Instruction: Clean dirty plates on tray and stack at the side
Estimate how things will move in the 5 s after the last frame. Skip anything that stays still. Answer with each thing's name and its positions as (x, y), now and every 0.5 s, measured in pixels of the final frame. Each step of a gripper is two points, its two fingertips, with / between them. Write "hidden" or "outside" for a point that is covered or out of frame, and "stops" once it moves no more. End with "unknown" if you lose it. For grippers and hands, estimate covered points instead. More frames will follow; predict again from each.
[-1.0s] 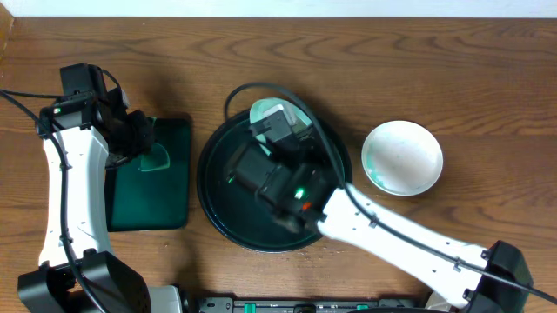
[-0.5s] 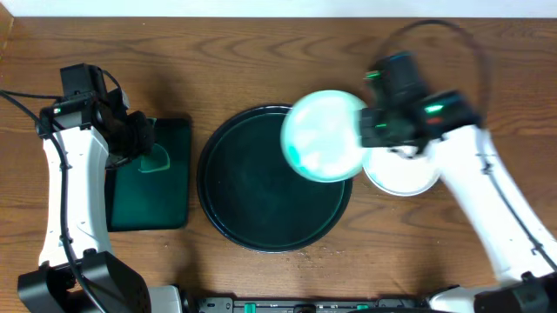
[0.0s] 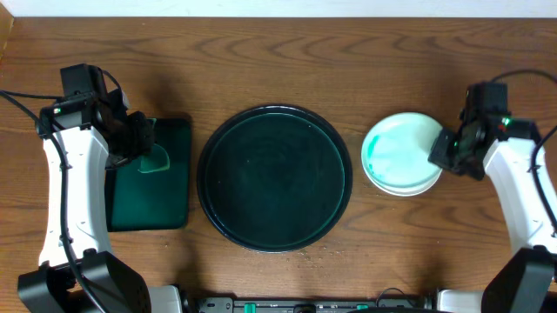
green sponge: (153, 145) (154, 157) (154, 168) (155, 177) stops
robot's left gripper: (146, 144)/(148, 143) (138, 148)/(140, 148) (147, 167)/(151, 166) (141, 160)/(170, 154) (129, 125)/(160, 120) (129, 125)/(161, 120) (130, 125)/(162, 119) (130, 125)/(162, 119) (130, 125)/(162, 119) (130, 125)/(162, 119) (127, 104)/(162, 102)
robot's right gripper: (443, 162)/(443, 162) (418, 160)/(448, 172) (422, 115)/(465, 128) (421, 120)/(464, 133) (449, 114)/(502, 125) (464, 131)/(523, 140) (440, 154)/(493, 157) (416, 176)/(462, 178) stops

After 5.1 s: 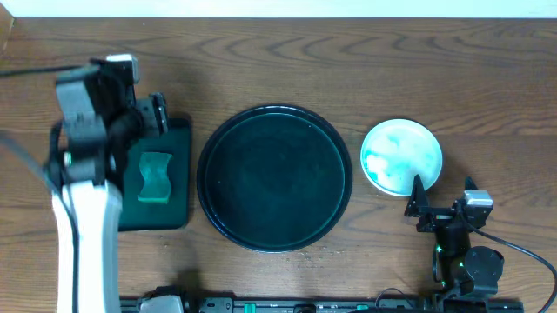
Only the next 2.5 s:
robot's left gripper: (127, 99)/(163, 98) (136, 162)/(174, 162) (149, 176)/(185, 176) stops

